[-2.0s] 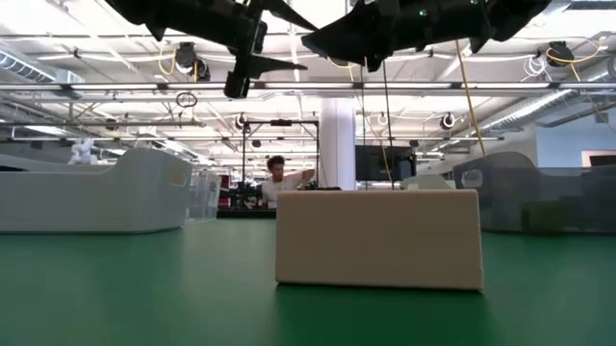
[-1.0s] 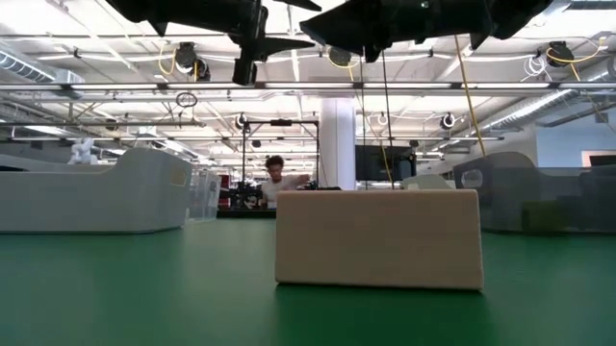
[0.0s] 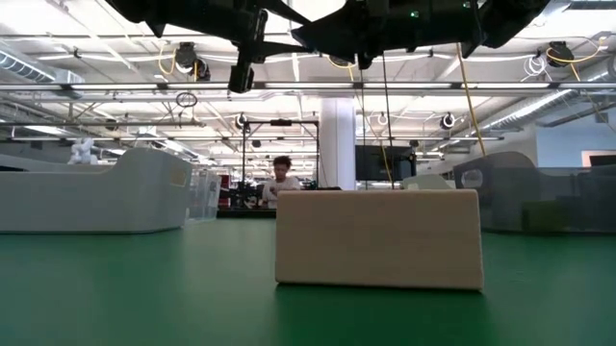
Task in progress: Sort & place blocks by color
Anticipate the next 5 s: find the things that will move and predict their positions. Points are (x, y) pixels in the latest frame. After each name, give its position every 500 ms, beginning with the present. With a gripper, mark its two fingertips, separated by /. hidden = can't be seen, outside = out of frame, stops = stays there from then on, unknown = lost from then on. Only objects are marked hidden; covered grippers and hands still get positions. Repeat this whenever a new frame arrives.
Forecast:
small blue block: (304, 37) (306, 37) (277, 59) (164, 107) hidden hidden hidden hidden hidden hidden hidden
light green arch block: hidden hidden hidden hidden hidden hidden hidden hidden (282, 221) (336, 174) (389, 127)
robot's left gripper: (313, 45)/(317, 25) (315, 37)/(317, 25) (299, 65)/(303, 53) (134, 125)/(140, 119) (104, 158)/(113, 154) (101, 159)/(128, 146) (184, 97)/(208, 59) (206, 49)/(222, 2) (207, 49)/(223, 2) (208, 50)/(223, 3) (215, 57)/(228, 13)
robot's right gripper: (300, 36)/(303, 43) (300, 37)/(303, 49) (329, 53)/(332, 72) (331, 66)/(341, 93) (308, 103)/(323, 128) (308, 142)/(327, 163) (293, 180)/(304, 184) (295, 206)/(293, 200) (281, 245)/(283, 240) (279, 178)/(280, 178) (343, 71)/(345, 73)

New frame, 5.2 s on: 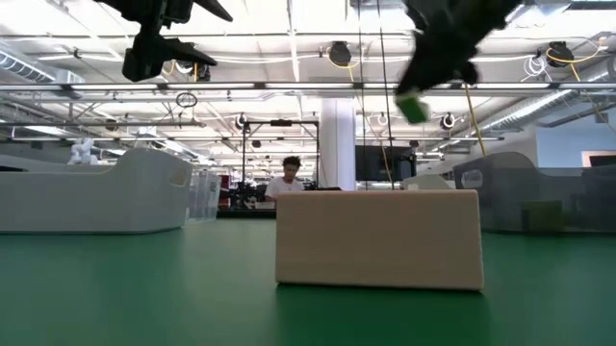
light green arch block: (411, 108) (514, 149) (572, 174) (569, 192) (574, 217) stops
robot's left gripper: (218, 61)/(231, 19) (221, 65)/(235, 26) (221, 65)/(235, 26) (221, 65)/(235, 26) (221, 65)/(234, 26) (221, 54)/(232, 11) outside outside outside outside outside
robot's right gripper: (396, 93)/(398, 95) (508, 138)/(511, 138) (536, 171)/(544, 173) (534, 170)/(546, 173) (488, 105)/(499, 124) outside outside outside/(363, 26) (391, 62)/(370, 91) (349, 63)/(324, 95) (341, 134)/(324, 158)

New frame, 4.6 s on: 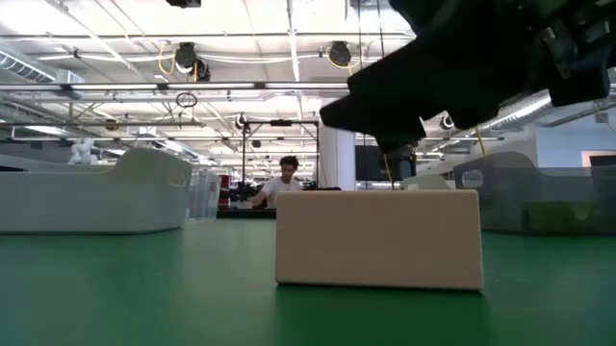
dark green block: hidden hidden hidden hidden hidden hidden hidden hidden (324, 41) (335, 42) (343, 55)
robot's left gripper: outside outside outside outside outside outside outside outside outside (296, 30)/outside (299, 41)/(305, 2)
robot's right gripper: (346, 89)/(323, 116) (341, 130)/(324, 151) (363, 161)/(339, 183) (372, 173)/(337, 186) (378, 163)/(341, 181) (352, 219)/(325, 225) (328, 269)/(314, 263) (296, 135)/(291, 143) (312, 42)/(313, 52) (316, 29)/(320, 38) (336, 67)/(344, 70)

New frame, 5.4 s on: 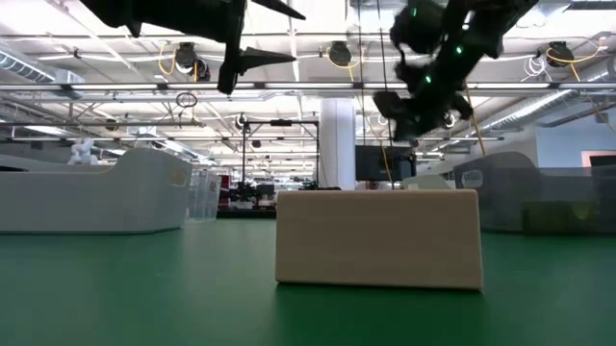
robot's left gripper: (296, 55)/(304, 17) (291, 71)/(300, 39) (286, 81)/(295, 52) (285, 82)/(295, 53) (294, 71)/(300, 38) (299, 53)/(304, 13) (297, 55)/(304, 14) (294, 63)/(302, 21) stops
robot's right gripper: (393, 139)/(404, 139) (444, 181)/(454, 180) (439, 180)/(460, 179) (414, 128)/(430, 139) (366, 72)/(378, 94) (482, 51)/(485, 99) outside outside outside outside outside

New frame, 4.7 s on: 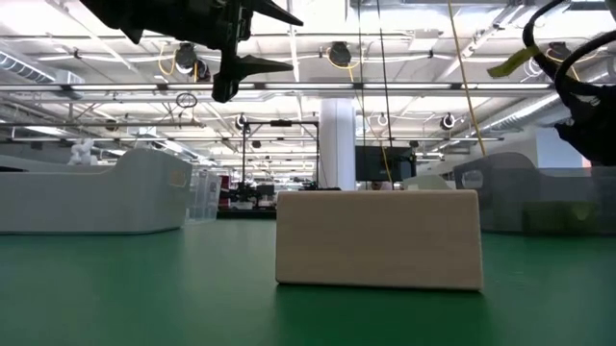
rounded blue block: hidden hidden (409, 111) (371, 63) (332, 15) (305, 8) (297, 10) (297, 12) (297, 14) (297, 17) (256, 81)
robot's left gripper: (294, 64)/(301, 23) (295, 61)/(302, 20) (301, 33)/outside (302, 27)/outside (303, 26)/outside (303, 22)/outside (301, 29)/outside (301, 24)/outside (301, 26)/outside (300, 34)/(303, 8) (272, 93)/(281, 68)
robot's right gripper: outside outside (401, 109)/(405, 120) outside/(327, 11) outside/(322, 6) outside/(305, 3) outside/(297, 7) (292, 2)/(295, 13) (292, 9)/(297, 20) (306, 18)/(311, 34) (404, 30)/(406, 67)

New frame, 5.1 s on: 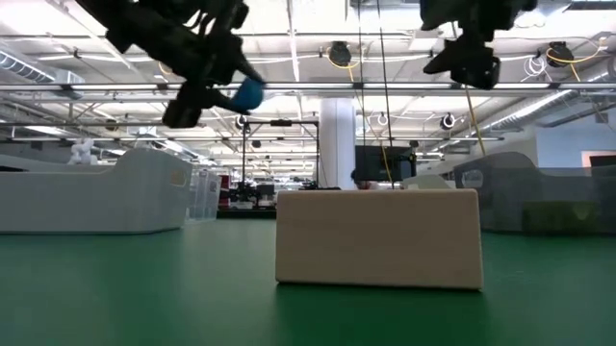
rounded blue block: (247, 95) (91, 143) hidden hidden hidden hidden hidden hidden hidden hidden hidden
plain wooden rectangular block: (378, 239) (378, 239) (378, 239) (378, 239) (378, 239) (377, 239) (373, 236) (367, 235) (341, 127) (301, 4) (291, 7)
robot's left gripper: (254, 109)/(265, 85) (102, 153)/(122, 142) (82, 176)/(106, 173) (87, 173)/(112, 166) (120, 132)/(144, 112) (137, 108)/(162, 75) (153, 97)/(177, 60) (165, 87)/(188, 46) (221, 26)/outside (248, 11)/outside (274, 14)/outside
robot's right gripper: (422, 27)/(424, 67) (421, 56)/(427, 97) (389, 87)/(387, 125) (384, 112)/(368, 146) (387, 81)/(344, 116) (335, 103)/(325, 149) (376, 208)/(359, 222) (371, 234)/(362, 237) (329, 85)/(327, 107) outside outside/(296, 8)

